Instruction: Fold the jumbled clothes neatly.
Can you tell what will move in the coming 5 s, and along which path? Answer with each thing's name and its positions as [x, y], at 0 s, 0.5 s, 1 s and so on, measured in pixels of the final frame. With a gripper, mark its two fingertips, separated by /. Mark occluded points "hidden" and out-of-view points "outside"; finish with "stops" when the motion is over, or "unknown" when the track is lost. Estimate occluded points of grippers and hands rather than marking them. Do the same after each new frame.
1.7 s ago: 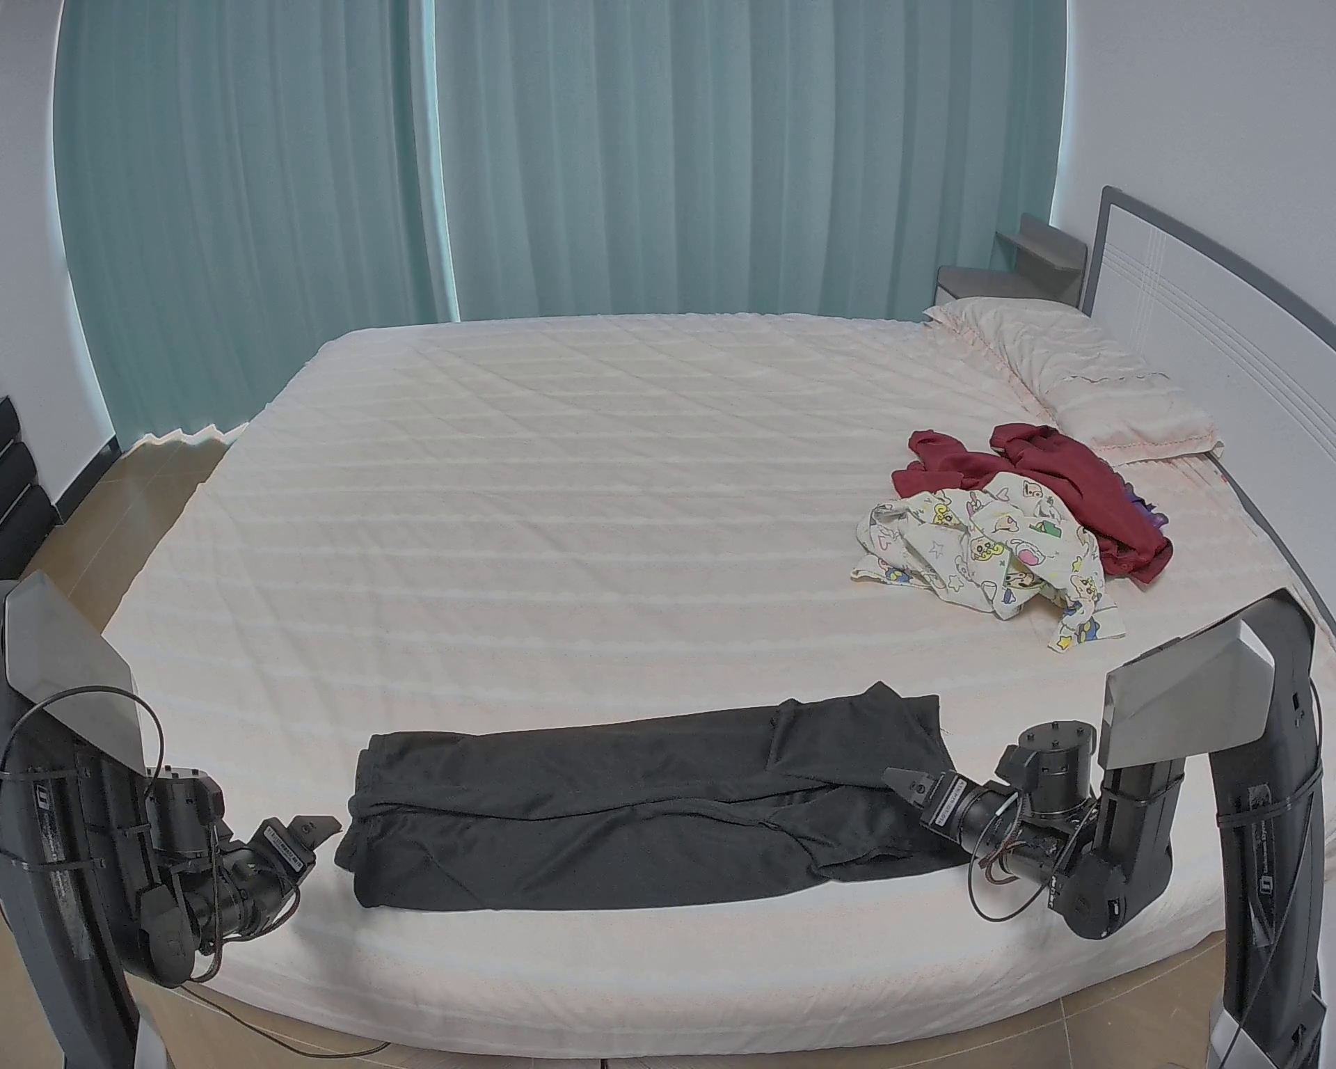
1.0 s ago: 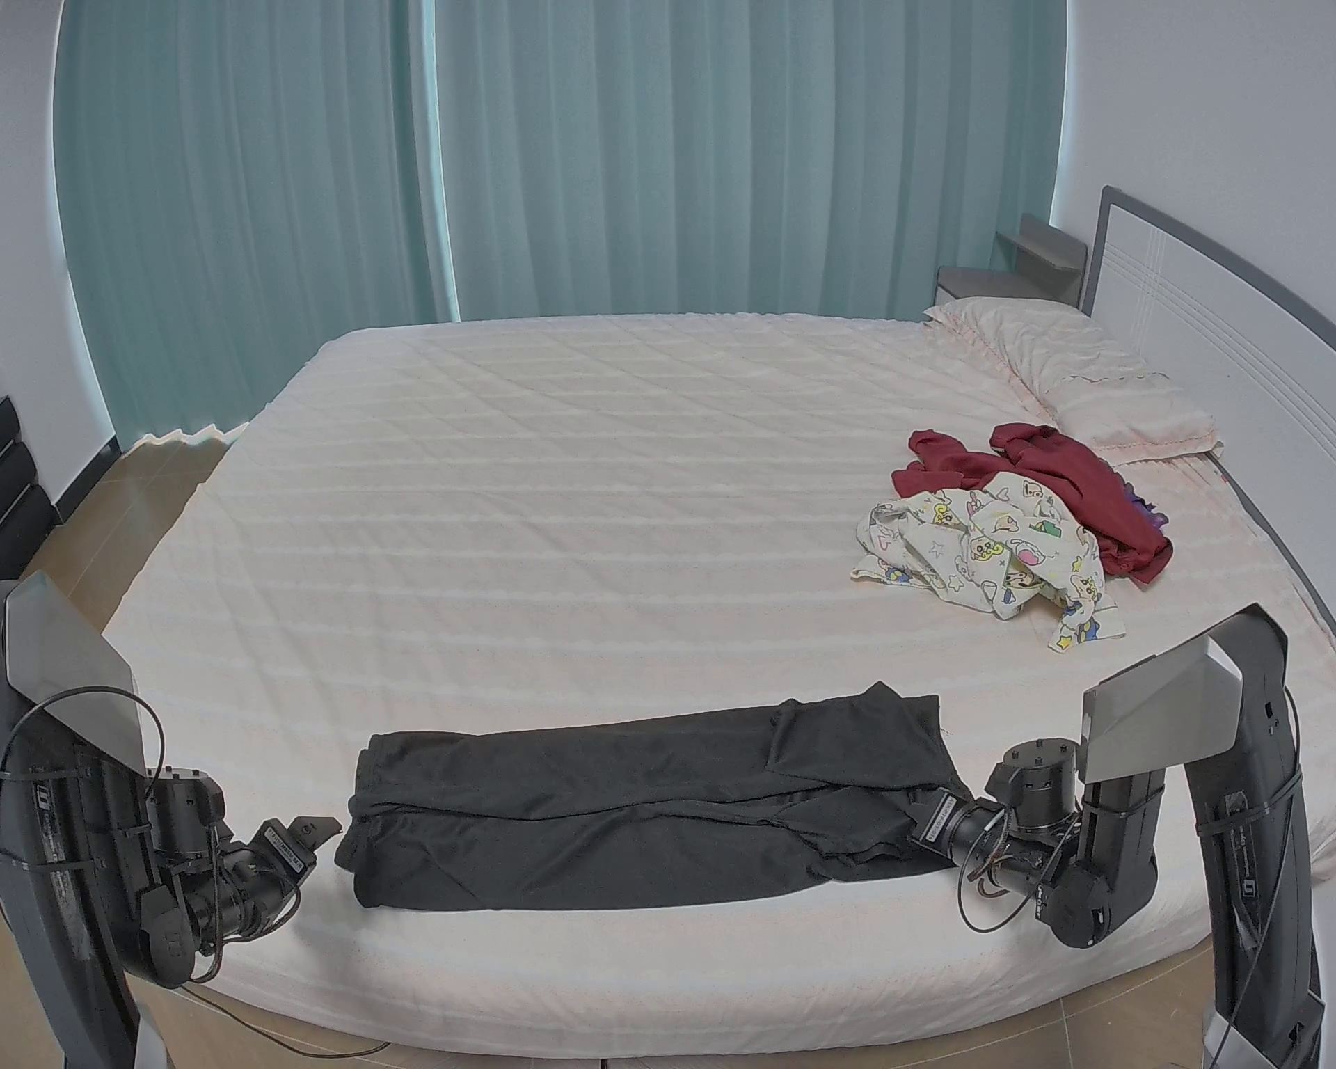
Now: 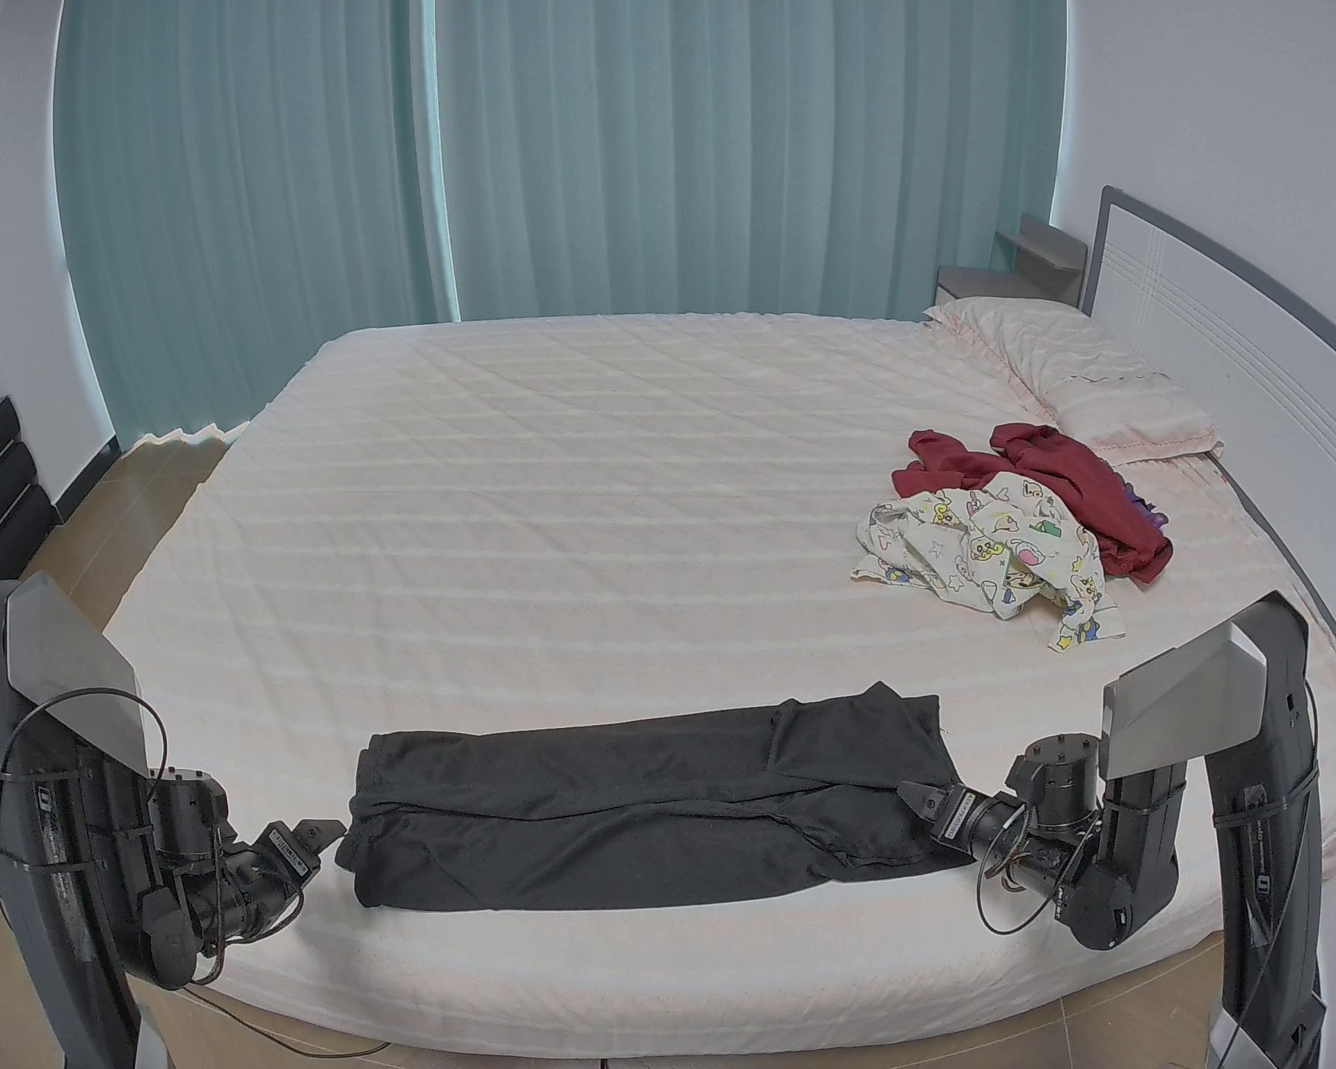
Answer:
black trousers: [672, 804] [672, 804] [672, 829] [673, 859] [674, 869] [674, 869] [674, 869] [674, 869] [674, 870] [661, 870] [602, 869]
robot's left gripper: [292, 888]/[341, 831] [286, 886]/[340, 831] [286, 888]/[341, 833] [289, 883]/[353, 839] [284, 839]/[365, 841] [311, 868]/[383, 855] [307, 832]/[382, 832] [341, 871]/[419, 877] [377, 873]/[383, 874] [334, 849]/[341, 849] [267, 836]/[273, 835]
robot's right gripper: [906, 784]/[970, 811] [956, 764]/[1017, 804] [963, 759]/[1023, 800] [961, 764]/[1021, 805] [955, 772]/[1016, 811] [951, 781]/[1014, 819] [948, 785]/[1010, 823] stops

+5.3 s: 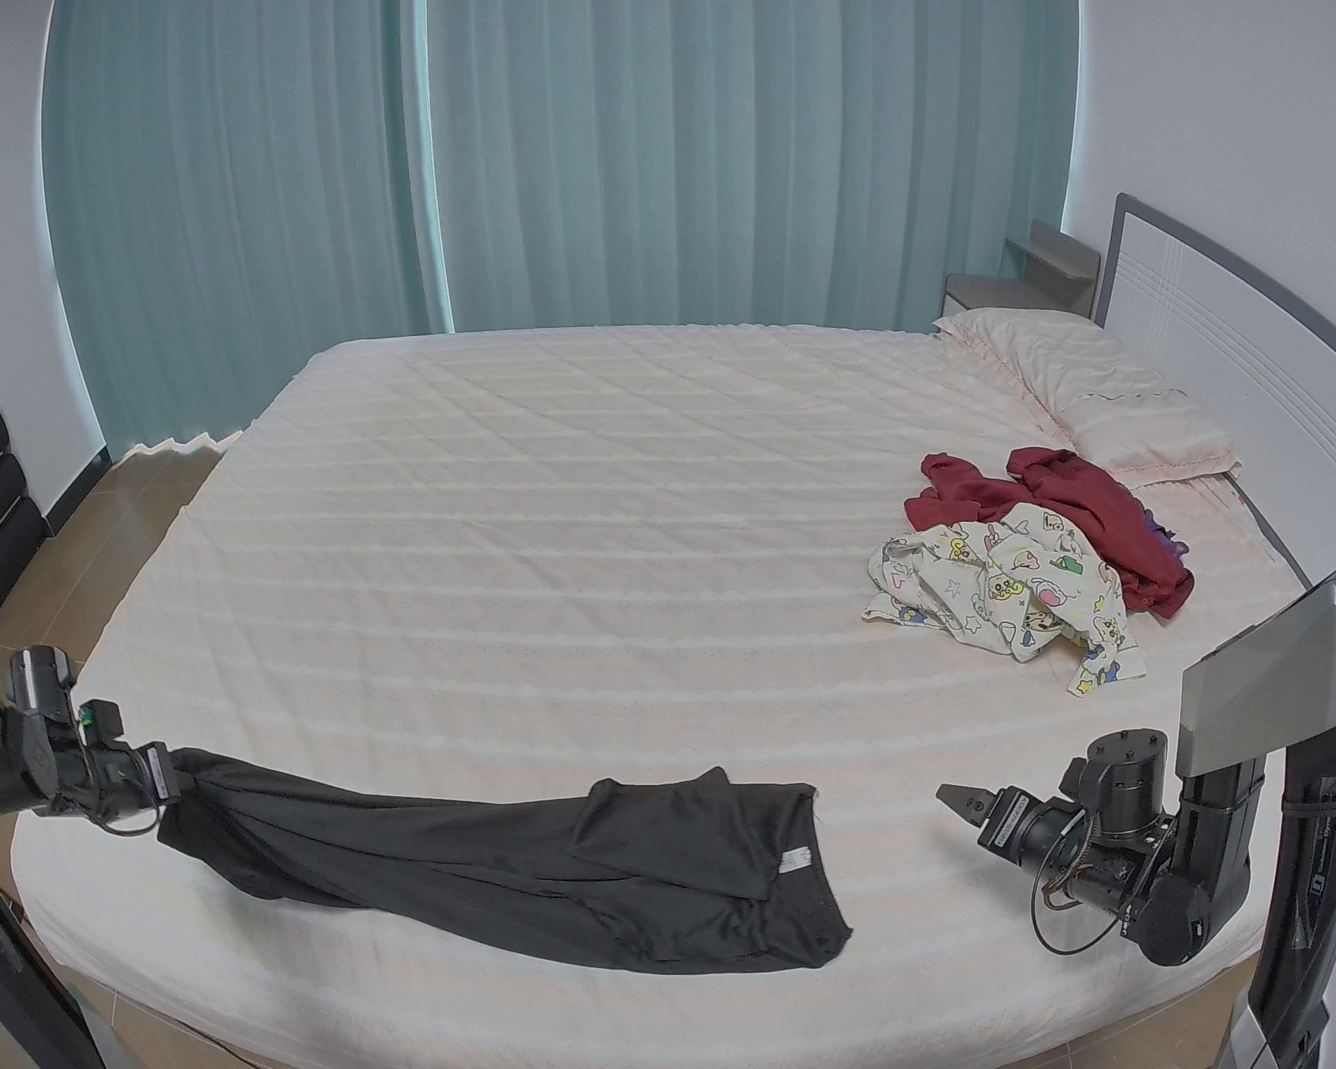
black trousers: [543, 871] [505, 872] [516, 874] [567, 879] [597, 882] [602, 872] [604, 854] [605, 835] [620, 832] [643, 834] [680, 841]
robot's left gripper: [188, 786]/[194, 784] [127, 749]/[132, 746] [256, 769]/[264, 768] [486, 798]/[497, 796] [644, 794]/[655, 793] [610, 810]/[737, 791] [468, 874]/[590, 859] [374, 954]/[473, 927] [377, 941]/[463, 900] [375, 924]/[449, 872] [397, 946]/[469, 895]
robot's right gripper: [944, 788]/[1008, 825] [948, 780]/[1011, 818] [950, 776]/[1013, 814] [953, 770]/[1015, 809] [953, 769]/[1015, 808] [952, 771]/[1015, 809] [944, 779]/[1008, 816] [922, 807]/[990, 838] [883, 787]/[952, 814] [759, 771]/[837, 780] [664, 794]/[741, 783]

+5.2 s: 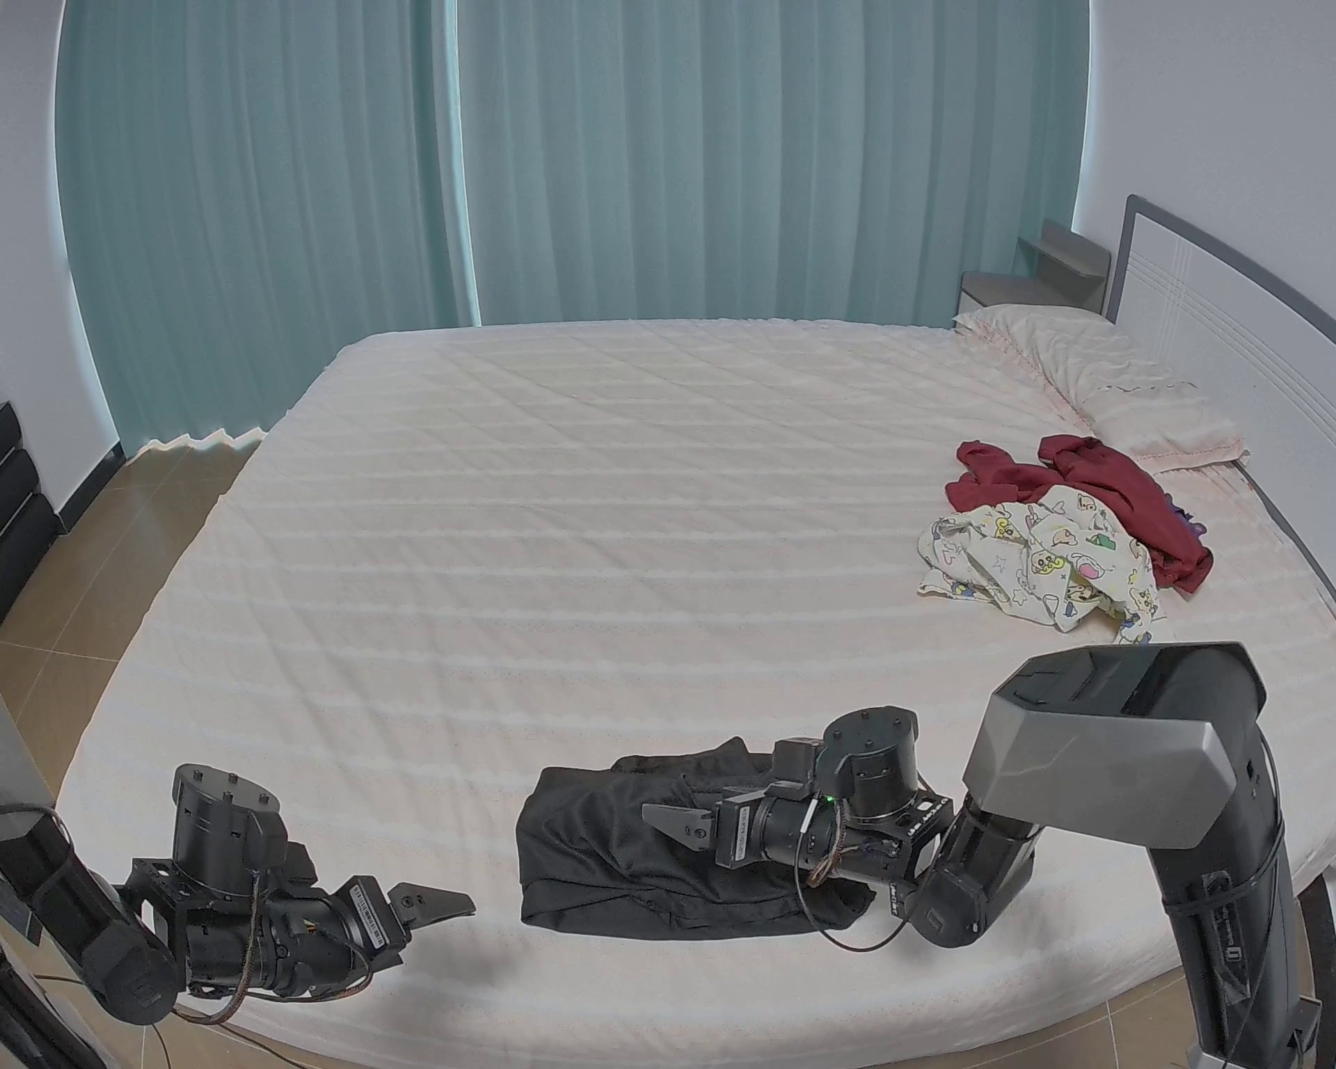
robot's left gripper: [397, 955]/[470, 905] [398, 964]/[471, 915] [404, 967]/[479, 922] stops
robot's right gripper: [651, 802]/[729, 788] [698, 795]/[707, 793] [782, 744]/[786, 744] [838, 730]/[842, 731] [829, 726]/[835, 728] [803, 709]/[872, 733] [807, 825]/[871, 810] [787, 874]/[853, 853] [788, 859]/[840, 845] [834, 865]/[838, 864] [857, 877]/[860, 876]

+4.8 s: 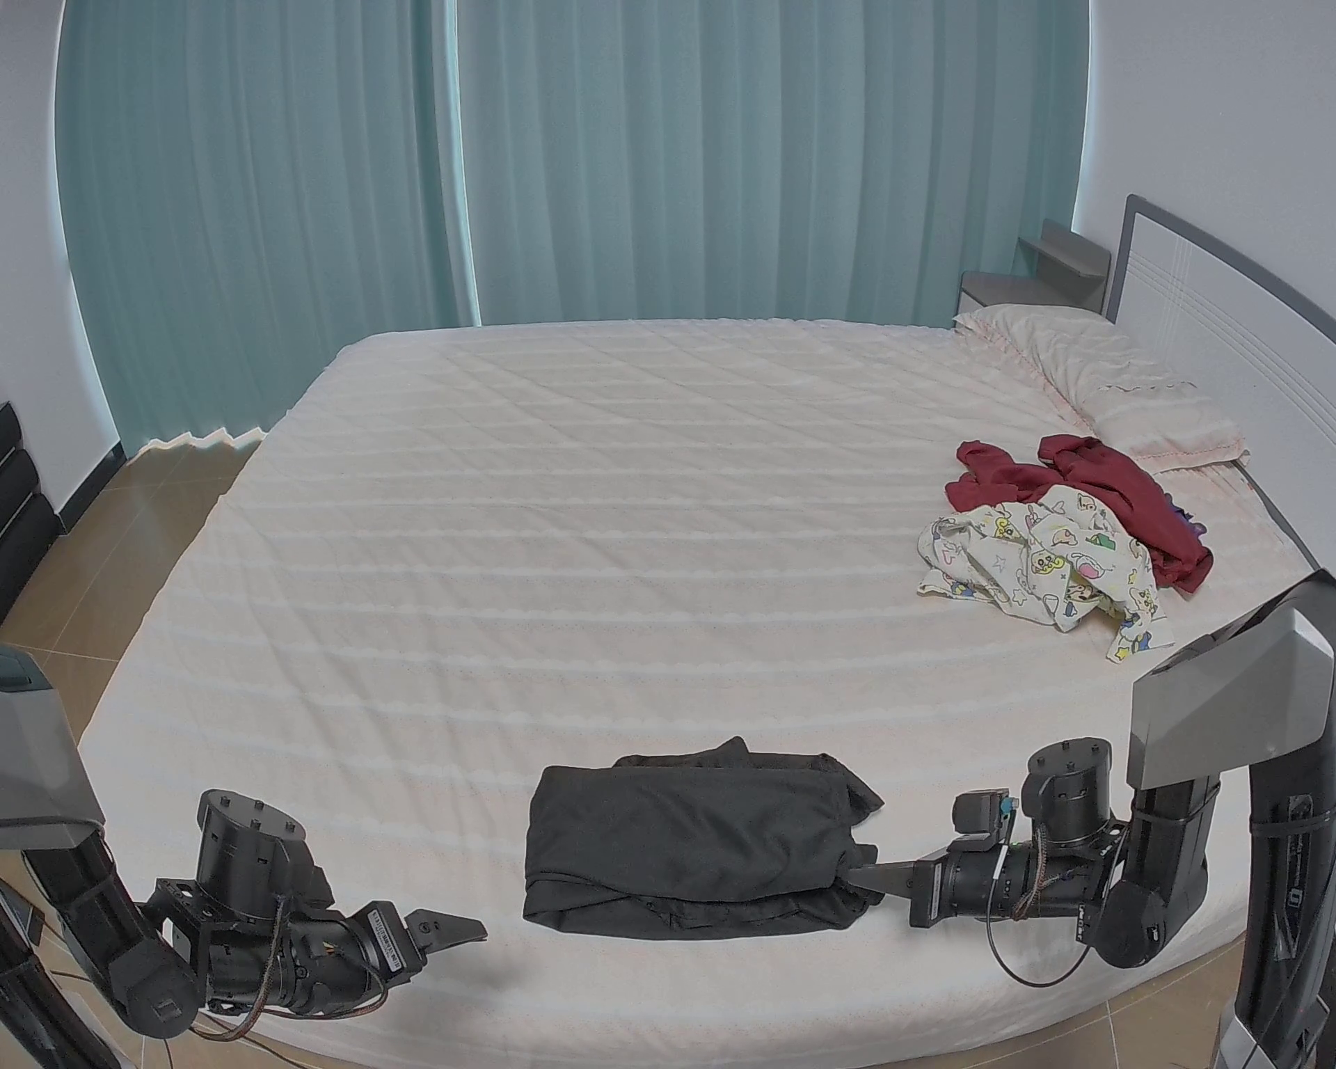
robot's right gripper: [851, 872]/[854, 870] [865, 889]/[880, 882] [826, 817]/[886, 802] [774, 805]/[836, 801] [814, 786]/[821, 787] [836, 763]/[839, 764] [835, 758]/[839, 759] [822, 742]/[884, 756] [824, 864]/[889, 849] [862, 900]/[869, 896] [905, 905]/[909, 903]

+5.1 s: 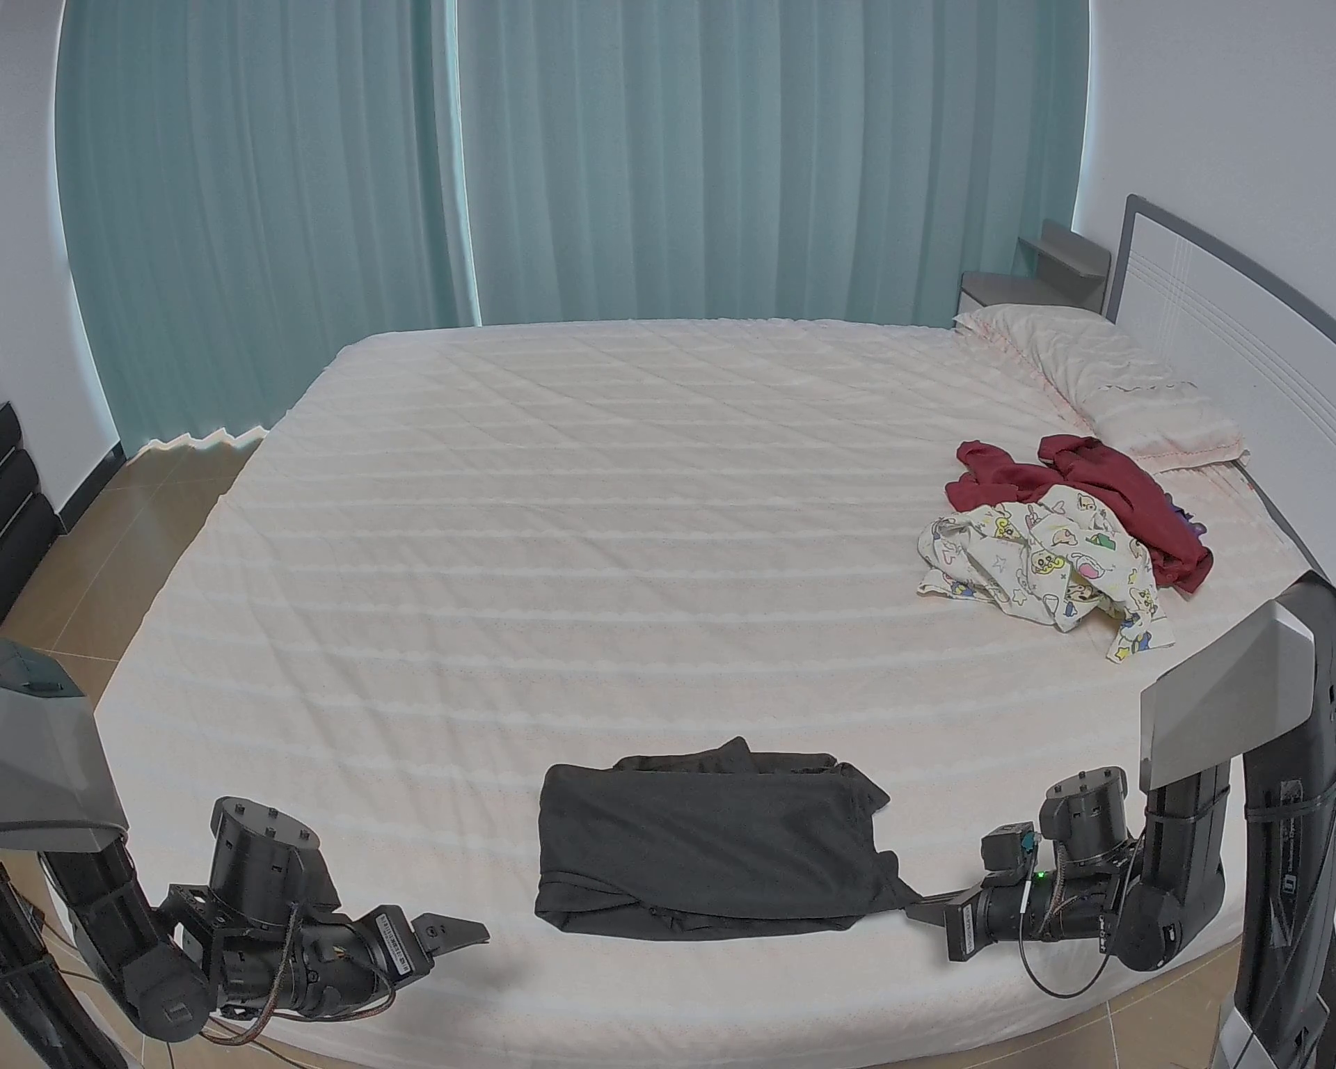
black trousers: [712, 846] [712, 846] [712, 846] [712, 846] [717, 844] [716, 845] [714, 848] [710, 905] stops
robot's left gripper: [406, 975]/[484, 934] [406, 976]/[484, 935] [406, 977]/[484, 935] [406, 976]/[484, 935] [406, 977]/[484, 935] [402, 973]/[480, 932] [399, 963]/[481, 924] [400, 964]/[483, 925] [423, 896]/[513, 869] [509, 917]/[604, 911] [533, 922]/[627, 918]
robot's right gripper: [909, 906]/[913, 904] [882, 919]/[941, 885] [830, 786]/[891, 795] [818, 774]/[849, 781] [846, 758]/[850, 759] [830, 745]/[874, 760] [838, 740]/[900, 761] [836, 820]/[898, 826] [843, 877]/[907, 865] [832, 915]/[897, 895] [794, 911]/[859, 895]

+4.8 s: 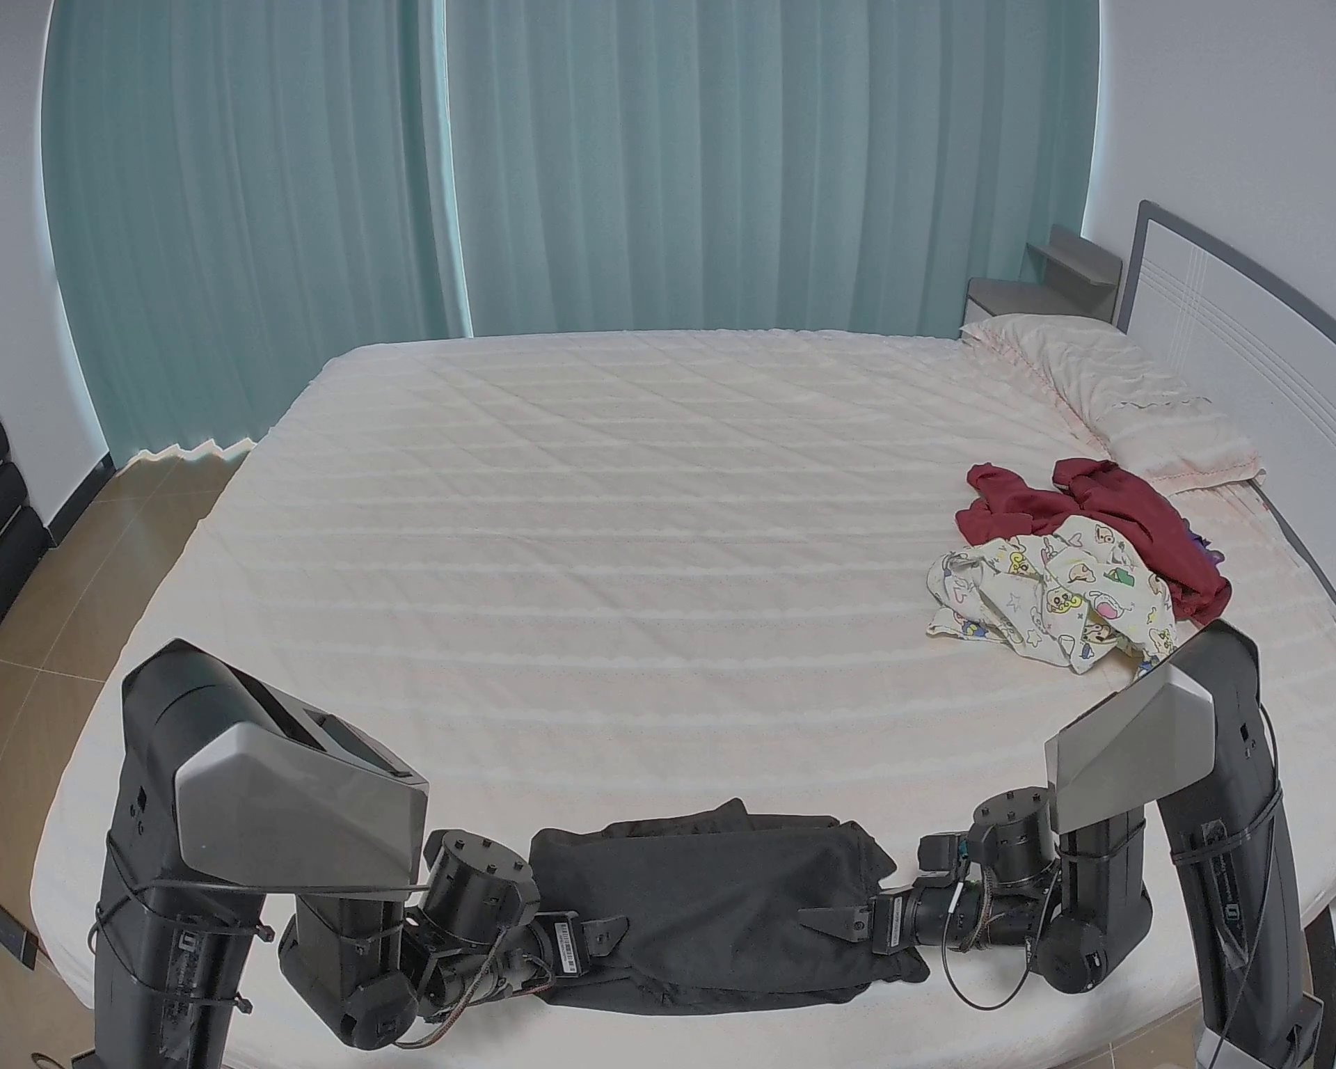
black trousers: [710, 912] [707, 912] [704, 912] [697, 913] [673, 919] [656, 920] [644, 918] [630, 916] [628, 917] [630, 913] [625, 899]
robot's left gripper: [523, 924]/[618, 919] [577, 916]/[593, 915] [565, 895]/[573, 894] [570, 894]/[579, 894] [528, 890]/[536, 889] [508, 865]/[516, 864] [477, 867]/[486, 866] [467, 869]/[476, 868] [460, 885]/[468, 884] [462, 895]/[470, 894] [462, 900]/[470, 899]
robot's right gripper: [803, 910]/[868, 894] [816, 906]/[836, 901] [826, 902]/[830, 901] [827, 895]/[832, 894] [810, 867]/[878, 854] [814, 849]/[882, 838] stops

